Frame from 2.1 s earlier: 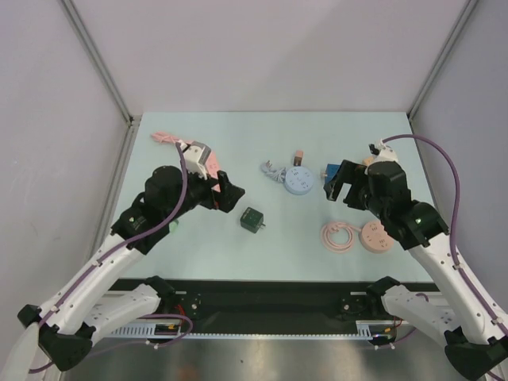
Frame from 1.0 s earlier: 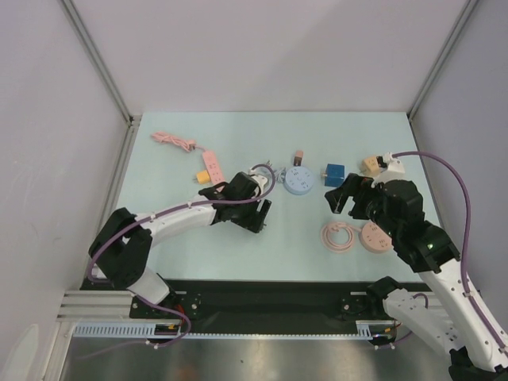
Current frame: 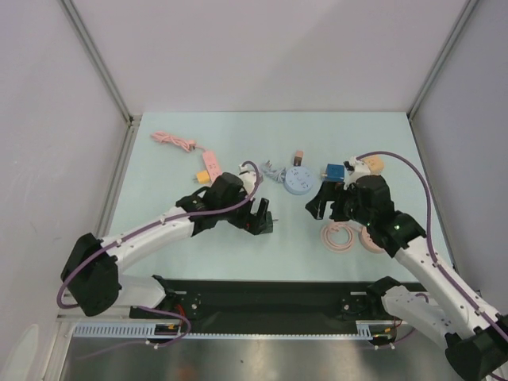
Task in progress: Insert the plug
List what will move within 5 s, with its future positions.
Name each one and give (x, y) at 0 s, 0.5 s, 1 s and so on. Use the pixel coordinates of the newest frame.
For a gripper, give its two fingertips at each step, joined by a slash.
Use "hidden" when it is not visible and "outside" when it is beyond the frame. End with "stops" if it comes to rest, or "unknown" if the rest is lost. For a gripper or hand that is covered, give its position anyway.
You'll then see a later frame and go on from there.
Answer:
robot's left gripper: (245, 215)/(266, 226) (244, 203)/(258, 224) (217, 180)/(239, 192) (213, 186)/(235, 192) (216, 196)/(236, 203) (240, 203)/(249, 219) (252, 210)/(256, 230) (255, 212)/(259, 231) (256, 214)/(260, 232) stops
robot's right gripper: (307, 205)/(330, 204) (289, 209)/(308, 197) (274, 221)/(274, 198) (267, 234)/(264, 212) (267, 225)/(266, 210) (265, 219)/(263, 204) (260, 229)/(256, 215) (260, 229)/(256, 214) (260, 228)/(255, 213) (260, 229)/(256, 215) (260, 232)/(256, 218)

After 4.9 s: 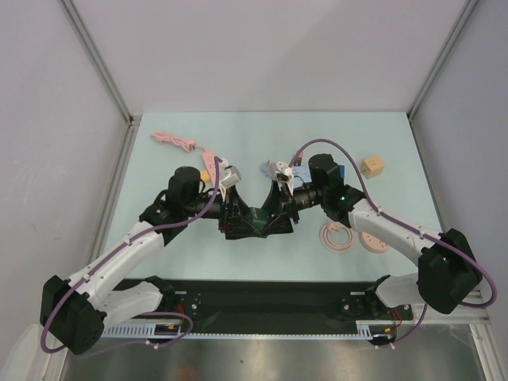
dark green cube adapter: (257, 220) (258, 220) (257, 216) (241, 198) (224, 180) (220, 178) (220, 186) (226, 181) (237, 169) (242, 171) (245, 177)
round light blue power strip: (298, 180) (298, 180) (298, 180) (298, 180) (298, 180) (298, 180) (292, 186) (275, 187) (255, 183) (254, 186) (257, 191)
robot's left gripper: (257, 217)/(260, 233) (257, 218)/(260, 230) (254, 211)/(259, 223) (230, 190)/(241, 202) (210, 176)/(225, 183) (206, 176)/(223, 176) (211, 189)/(226, 188) (215, 193)/(230, 194) (227, 160)/(240, 167) (232, 164)/(242, 175) (239, 173)/(247, 185)
robot's right gripper: (260, 232)/(256, 218) (260, 232)/(257, 218) (263, 220)/(264, 199) (279, 193)/(292, 173) (296, 176)/(316, 174) (311, 169)/(318, 170) (309, 168)/(312, 168) (271, 199)/(274, 199) (293, 188)/(296, 188) (293, 173)/(295, 173) (294, 161)/(299, 161)

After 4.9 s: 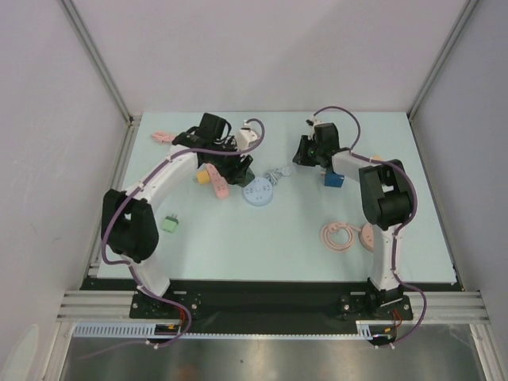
dark green cube adapter: (245, 176) (245, 186) stops
robot's left gripper: (238, 170)/(246, 182) (240, 178)/(245, 192) (244, 183)/(247, 196) (243, 180)/(245, 194) (245, 180)/(247, 194) (245, 179)/(247, 193) (242, 179)/(244, 193) (244, 179)/(246, 193) (249, 181)/(251, 195) stops
robot's right gripper: (294, 160)/(297, 160) (299, 157)/(314, 159) (307, 164)/(327, 169) (308, 162)/(328, 167) (311, 162)/(330, 168) (312, 161)/(331, 167) (312, 161)/(331, 167) (313, 161)/(331, 168) stops

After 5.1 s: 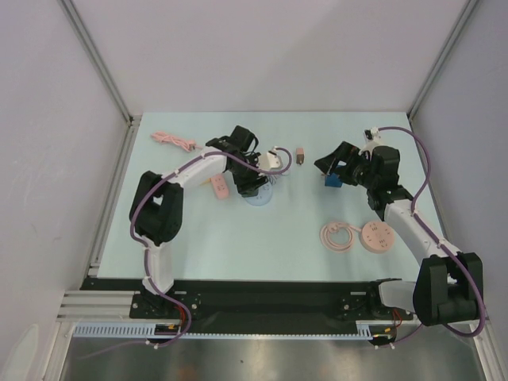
robot's left gripper: (249, 181)/(253, 195) (249, 180)/(253, 194) (242, 185)/(247, 204) (236, 185)/(243, 204) (226, 187)/(227, 189) (245, 180)/(245, 180) (247, 182)/(247, 182) (186, 162)/(206, 165) (161, 205)/(186, 207) (161, 222)/(184, 224) (168, 225)/(180, 227)

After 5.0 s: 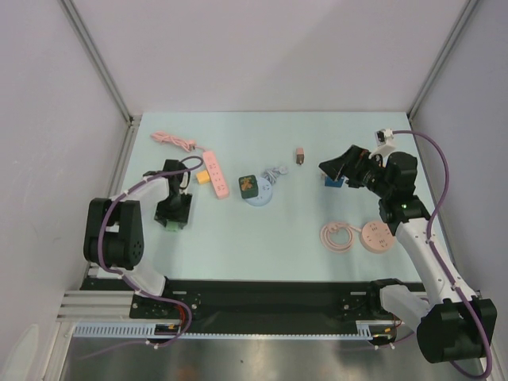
light green plug: (172, 225) (186, 207) (201, 160) (236, 168) (245, 170) (257, 155) (279, 156) (275, 177) (266, 182) stops
robot's left gripper: (166, 225)/(181, 227) (181, 210)/(192, 209) (204, 169)/(211, 164) (237, 168)/(239, 162) (244, 176)/(245, 168) (248, 185)/(251, 169) (224, 171)/(240, 165) (222, 185)/(234, 183) (208, 199)/(221, 194) (200, 193)/(216, 189) (193, 194)/(211, 189)
robot's right gripper: (321, 163)/(339, 167) (320, 165)/(336, 167) (276, 176)/(294, 168) (234, 190)/(251, 175) (238, 176)/(246, 170) (257, 161)/(264, 155) (278, 156)/(285, 154) (272, 187)/(279, 186) (263, 185)/(270, 184) (267, 190)/(274, 188) (266, 185)/(273, 183)

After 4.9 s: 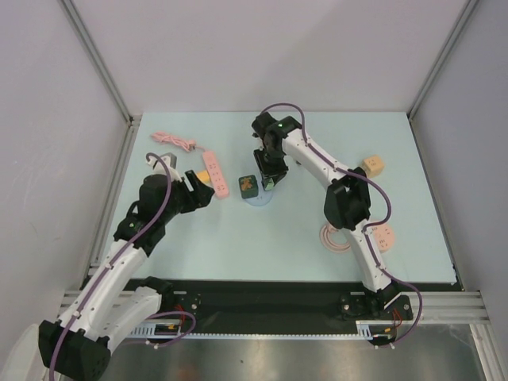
dark green cube adapter: (248, 187) (248, 187) (248, 187) (248, 187) (247, 186) (246, 185) (245, 184) (245, 183) (243, 180) (242, 178) (242, 176)
round light blue power strip: (257, 191) (257, 191) (257, 191) (256, 191) (256, 191) (255, 191) (254, 190) (254, 189) (252, 186) (250, 183) (249, 182)
light green plug: (269, 183) (268, 183) (268, 183) (266, 183) (265, 183) (265, 183) (264, 183) (263, 182) (261, 179) (260, 177) (260, 175)
robot's left gripper: (194, 194)/(212, 189) (187, 192)/(206, 187) (184, 193)/(204, 187) (182, 193)/(202, 188) (181, 193)/(202, 187) (181, 194)/(201, 188) (191, 195)/(207, 189) (218, 185)/(230, 180) (232, 179)/(238, 177) (234, 175)/(238, 174) (234, 173)/(237, 172)
robot's right gripper: (266, 186)/(273, 184) (266, 187)/(273, 185) (265, 187)/(272, 186) (264, 188)/(271, 187) (263, 188)/(270, 187) (262, 188)/(269, 186) (261, 187)/(267, 185) (260, 187)/(267, 185) (257, 184)/(264, 182) (257, 182)/(263, 180) (257, 179)/(264, 177)

